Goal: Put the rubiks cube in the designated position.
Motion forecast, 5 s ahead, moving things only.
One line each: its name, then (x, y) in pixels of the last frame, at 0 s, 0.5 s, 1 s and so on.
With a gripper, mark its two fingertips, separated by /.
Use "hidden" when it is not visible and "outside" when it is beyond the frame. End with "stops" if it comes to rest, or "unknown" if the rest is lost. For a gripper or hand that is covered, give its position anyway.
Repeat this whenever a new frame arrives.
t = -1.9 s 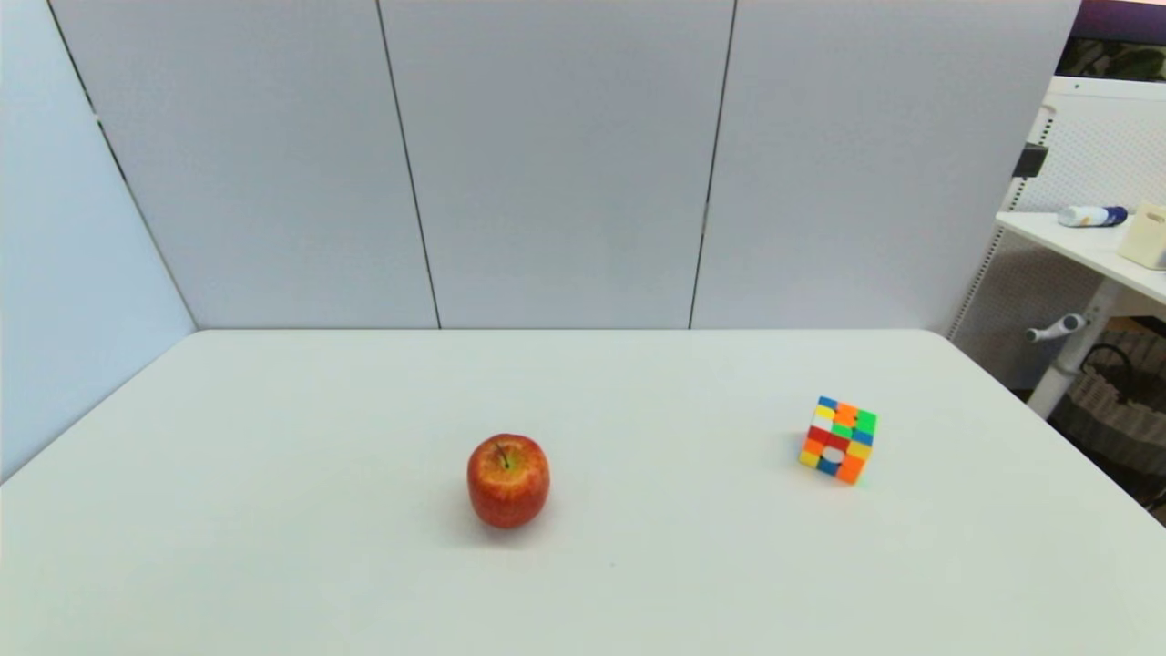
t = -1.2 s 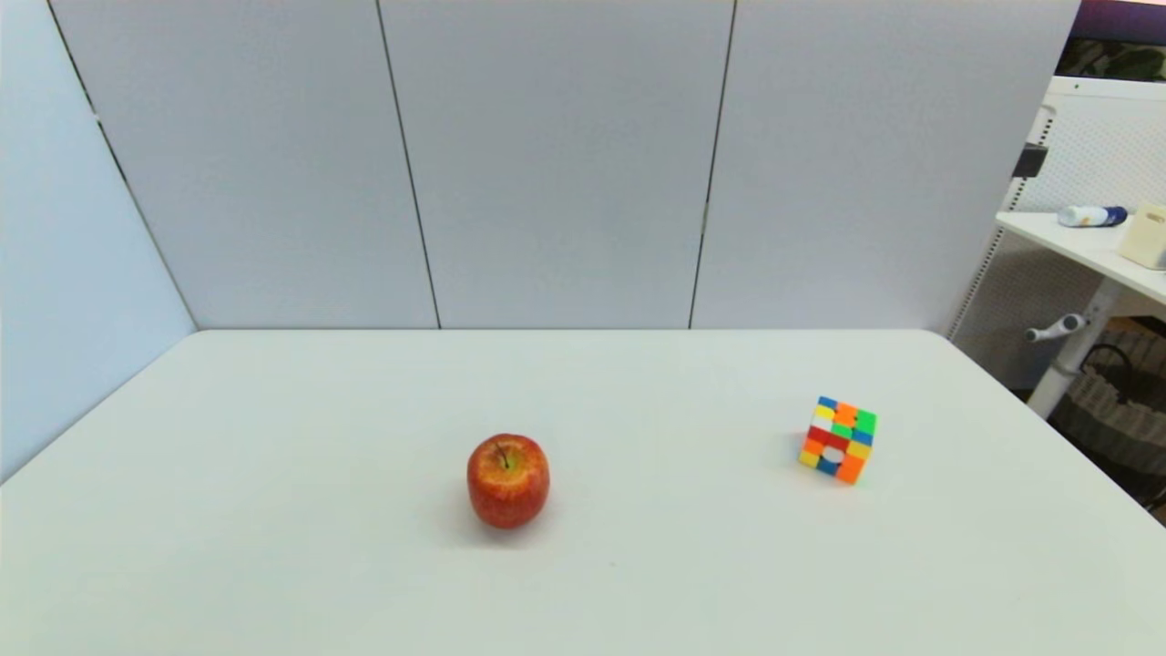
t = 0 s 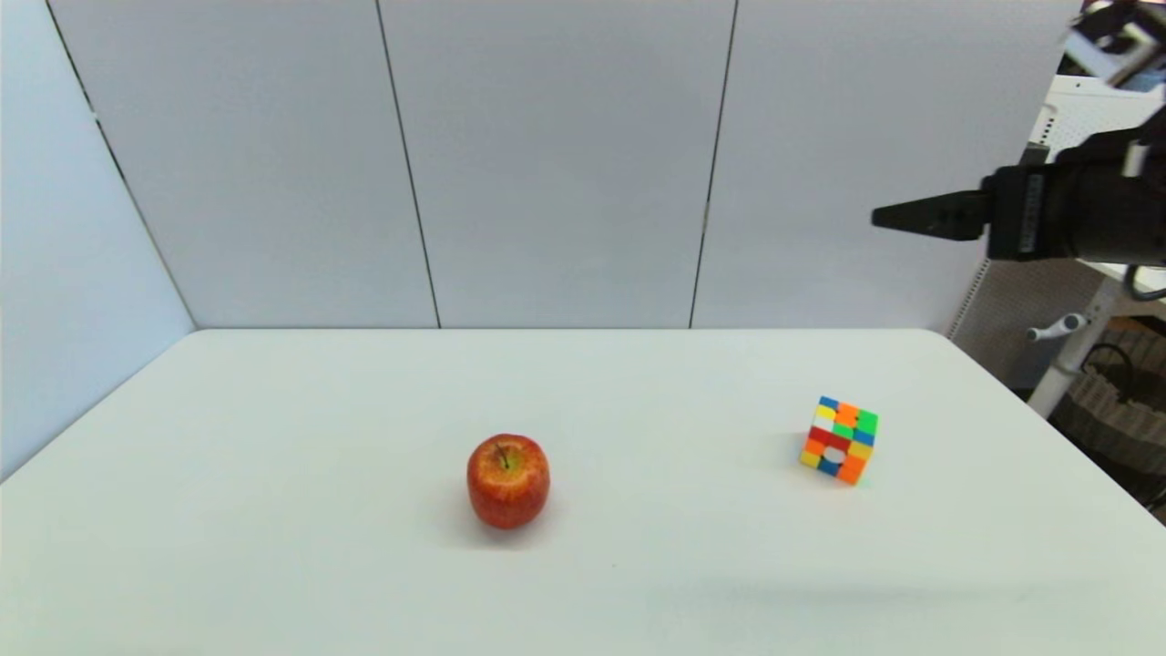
multicolored rubiks cube: (838, 439) (838, 439) (838, 439) (838, 439) (838, 439) (838, 439) (838, 439) (839, 440) (840, 441) (819, 427) (794, 410)
black robot gripper: (871, 219)/(947, 222) (817, 307)/(906, 318) (772, 384)/(873, 404) (786, 397)/(890, 426) (800, 410)/(907, 448) (790, 414)/(894, 452) (782, 419)/(884, 456) (788, 428)/(877, 456) (794, 436)/(870, 457) (771, 423)/(850, 438) (745, 407)/(828, 415)

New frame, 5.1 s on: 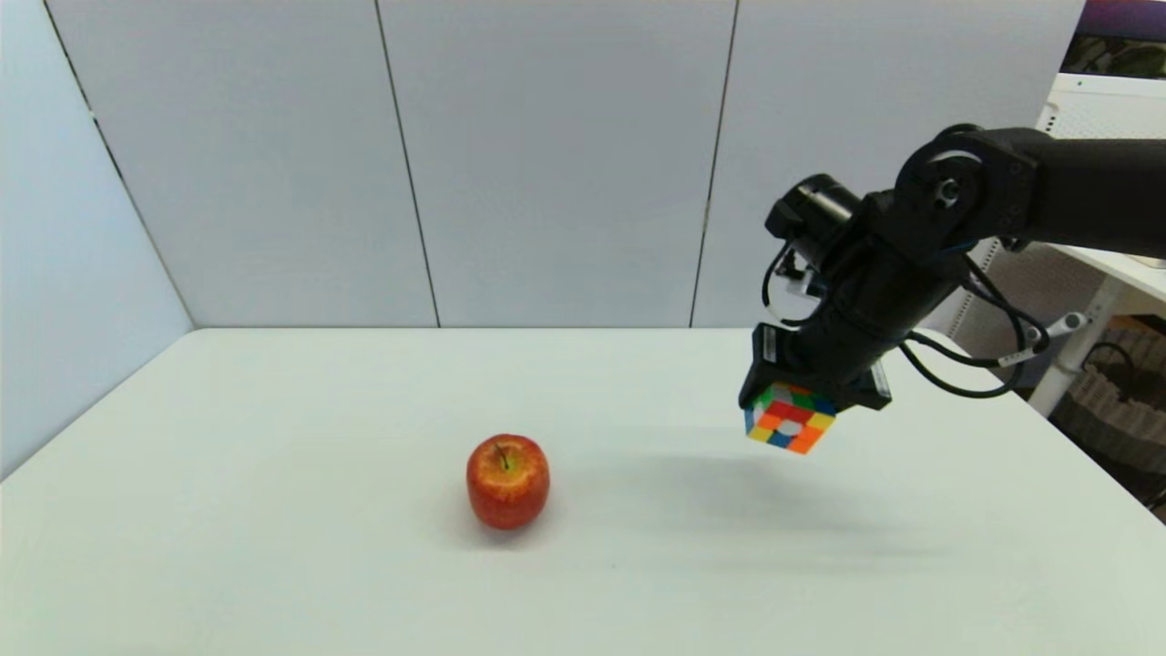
multicolored rubiks cube: (791, 408) (737, 432) (683, 457) (632, 480) (622, 484) stops
black robot gripper: (741, 405)/(825, 412) (690, 434)/(769, 430) (638, 463)/(714, 449) (590, 490)/(661, 467) (580, 489)/(655, 468) (576, 464)/(661, 445) (601, 317)/(702, 315) (755, 185)/(859, 180) (963, 343)/(1040, 309) (1074, 615)/(1150, 632) outside

